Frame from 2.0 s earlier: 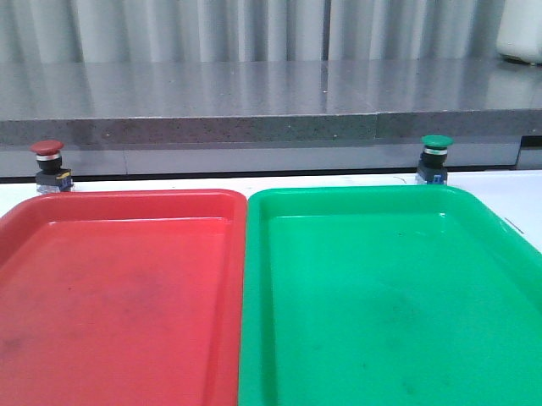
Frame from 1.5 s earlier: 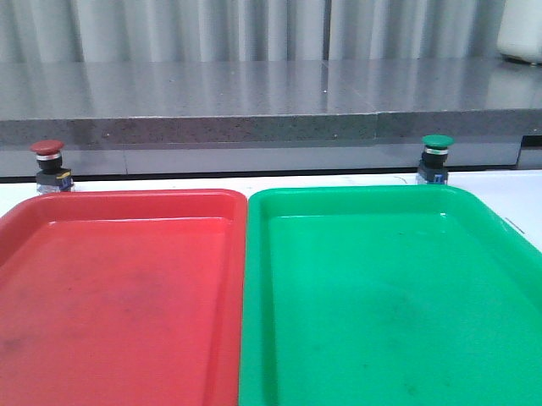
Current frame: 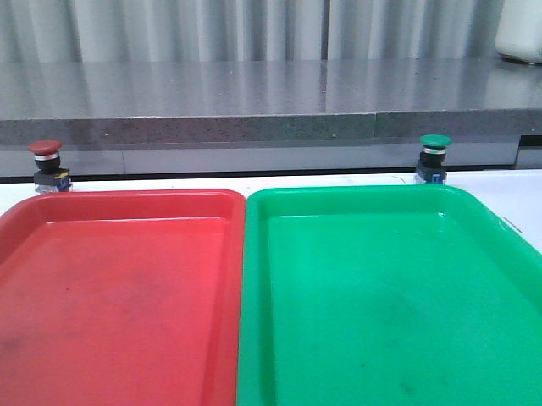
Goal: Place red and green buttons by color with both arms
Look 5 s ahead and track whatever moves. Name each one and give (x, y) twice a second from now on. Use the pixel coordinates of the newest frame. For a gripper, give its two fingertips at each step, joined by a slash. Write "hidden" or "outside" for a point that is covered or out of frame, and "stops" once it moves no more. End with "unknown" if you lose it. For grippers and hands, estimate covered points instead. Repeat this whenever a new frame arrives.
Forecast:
red push button: (51, 167) (51, 167) (51, 167) (51, 167) (51, 167) (35, 136) (17, 89) (7, 119) (23, 232) (70, 253) (78, 260)
robot's left gripper: outside outside (7, 153)/(56, 149) (53, 191)/(93, 187) (66, 195)/(103, 191) (68, 188)/(92, 185) (36, 102)/(66, 100) (39, 142)/(74, 141) (75, 247)/(108, 251) (113, 273)/(143, 276) (118, 275)/(153, 278)

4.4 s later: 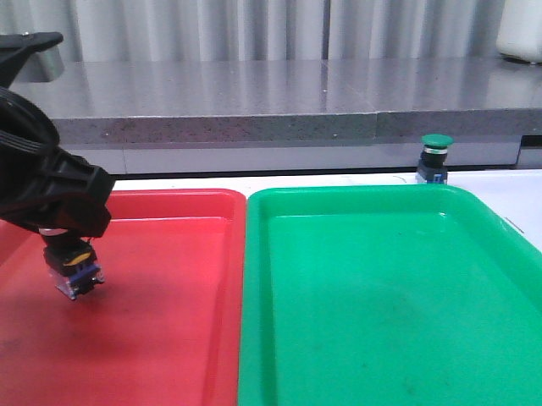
red push button: (68, 252) (78, 260) stops
green push button: (434, 161) (434, 161) (434, 161) (434, 161) (434, 161) (434, 161) (434, 161) (434, 161) (434, 161) (434, 161) (441, 127)
robot's left gripper: (111, 267)/(142, 270) (120, 274)/(152, 277) (110, 265)/(161, 268) (22, 126)/(84, 124) outside outside outside stops
robot's right gripper: outside outside outside outside outside outside outside outside (456, 80)/(515, 81) (408, 160)/(450, 160) (415, 140)/(441, 142)

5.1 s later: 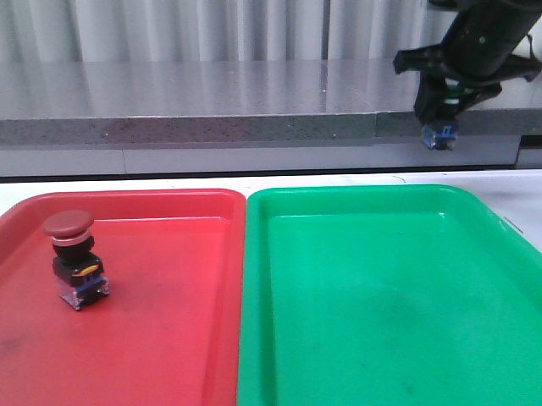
green push button: (443, 118) (453, 83) (451, 175) (420, 218) (404, 239) (403, 245) stops
robot's right gripper: (418, 117)/(445, 119) (418, 51)/(450, 51) (405, 163)/(440, 157) (377, 211)/(408, 202) (366, 236)/(396, 227) (360, 238)/(401, 225) (376, 194)/(422, 181) (513, 51)/outside outside outside outside

